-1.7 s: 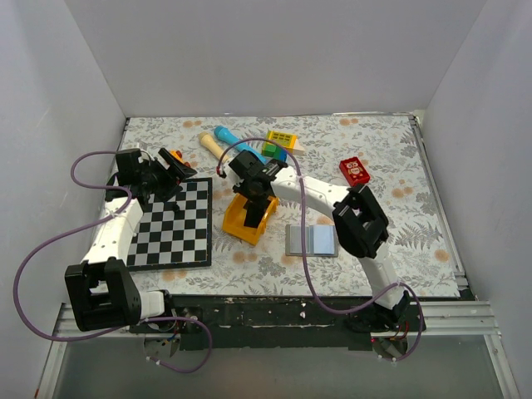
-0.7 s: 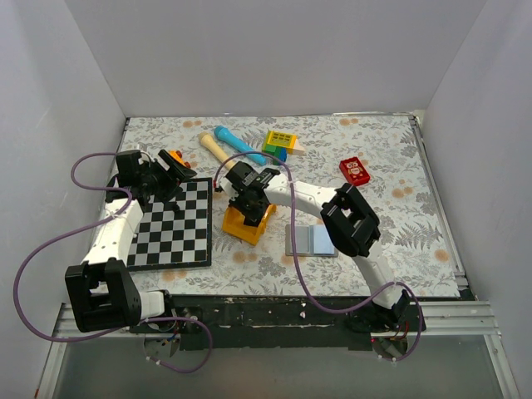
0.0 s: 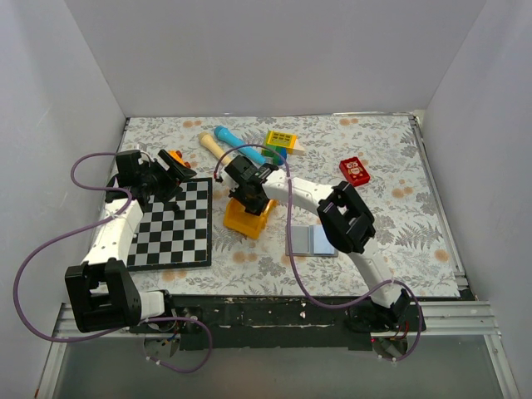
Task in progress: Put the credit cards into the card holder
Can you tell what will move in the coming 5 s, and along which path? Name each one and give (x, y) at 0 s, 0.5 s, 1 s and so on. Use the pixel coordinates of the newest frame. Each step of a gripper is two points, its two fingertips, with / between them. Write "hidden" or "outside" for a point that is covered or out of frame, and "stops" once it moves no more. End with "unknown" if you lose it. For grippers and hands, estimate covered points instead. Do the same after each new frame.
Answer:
yellow plastic bin: (250, 210) (250, 208) (250, 206) (250, 206) (250, 206) (251, 205) (251, 201) (255, 194) (261, 188) (259, 195) (252, 208)
robot's right gripper: (253, 207)/(253, 207) (251, 198)/(251, 198) (250, 202)/(258, 192) (250, 202)/(260, 189) (247, 210)/(258, 191) (250, 208)/(260, 189) (250, 202)/(260, 185) (256, 197)/(262, 187) (259, 194)/(259, 194) (256, 212)/(256, 212) (241, 226)/(241, 226)

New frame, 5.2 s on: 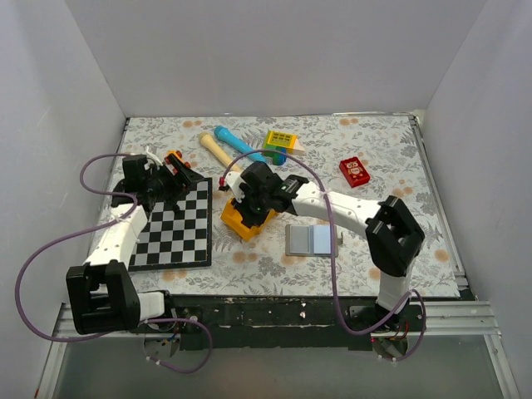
robot's left gripper: (190, 191)/(203, 177) (215, 196)/(232, 191) (229, 187)/(246, 188) (240, 196)/(250, 198) (240, 199)/(244, 200) (236, 202)/(244, 203) (231, 193)/(244, 191) (199, 185)/(216, 177) (173, 183)/(188, 168) stops
robot's right gripper: (245, 222)/(245, 222) (260, 200)/(262, 198) (275, 204)/(277, 203) (279, 209)/(281, 207) (278, 210)/(280, 208) (256, 196)/(259, 193) (255, 204)/(259, 201) (249, 212)/(262, 200) (254, 221)/(267, 205) stops

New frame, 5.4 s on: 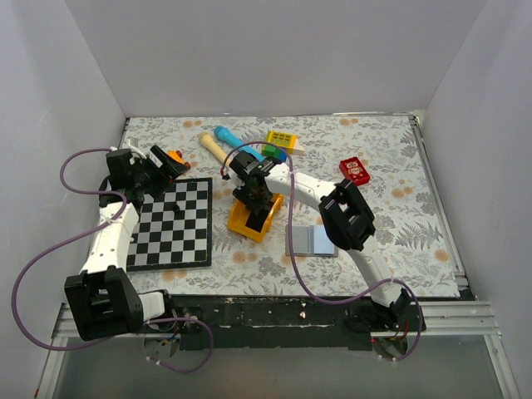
black credit card: (258, 219) (255, 219) (254, 219) (254, 219) (254, 219) (254, 219) (253, 220) (248, 228) stops
black credit card: hidden (258, 207) (258, 207) (258, 207) (258, 207) (258, 207) (258, 209) (253, 217) (255, 218) stops
robot's right gripper: (255, 214)/(260, 208) (257, 208)/(257, 208) (250, 208)/(259, 200) (244, 219)/(256, 206) (247, 221)/(259, 207) (248, 219)/(259, 205) (252, 212)/(254, 210) (249, 217)/(249, 217) (247, 217)/(247, 217) (245, 217)/(245, 217) (250, 216)/(254, 213)

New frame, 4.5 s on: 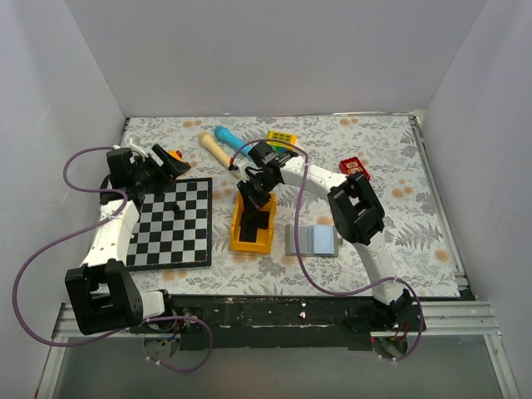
robot's left gripper: (175, 180)/(188, 166) (178, 180)/(191, 167) (225, 184)/(237, 180) (238, 203)/(248, 203) (245, 205)/(248, 205) (240, 217)/(243, 215) stops
robot's right gripper: (245, 217)/(245, 217) (250, 216)/(255, 213) (256, 201)/(263, 198) (275, 214)/(282, 212) (273, 212)/(281, 210) (263, 211)/(270, 210) (254, 225)/(265, 222) (251, 223)/(264, 219) (252, 224)/(265, 220) (253, 223)/(266, 218) (259, 220)/(263, 218)

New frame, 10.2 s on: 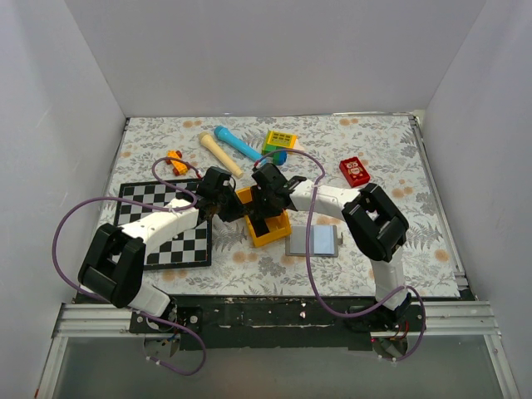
yellow plastic bin: (263, 214) (263, 214) (263, 215) (263, 216) (263, 216) (263, 216) (263, 215) (262, 210) (253, 199) (241, 195) (240, 195)
black credit card: (259, 224) (260, 224) (260, 225) (257, 226) (255, 226) (254, 226) (256, 220) (275, 198) (311, 216) (324, 230) (323, 226)
black credit card: (259, 208) (259, 208) (259, 208) (258, 209) hidden hidden (259, 208) (258, 204) (251, 193) (241, 190) (240, 190)
robot's left gripper: (245, 214)/(247, 212) (245, 213)/(248, 211) (246, 214)/(248, 212) (245, 215)/(247, 213) (245, 215)/(247, 213) (245, 214)/(247, 213) (245, 214)/(247, 213) (245, 208)/(248, 206) (234, 191)/(237, 190) (216, 192)/(225, 189) (234, 177)/(247, 175)
robot's right gripper: (255, 218)/(261, 217) (256, 219)/(262, 218) (257, 220)/(263, 219) (251, 219)/(257, 218) (250, 222)/(255, 221) (251, 224)/(253, 224) (255, 223)/(255, 223) (276, 190)/(276, 190) (319, 220)/(319, 220) (325, 233)/(325, 233) (325, 225)/(325, 225)

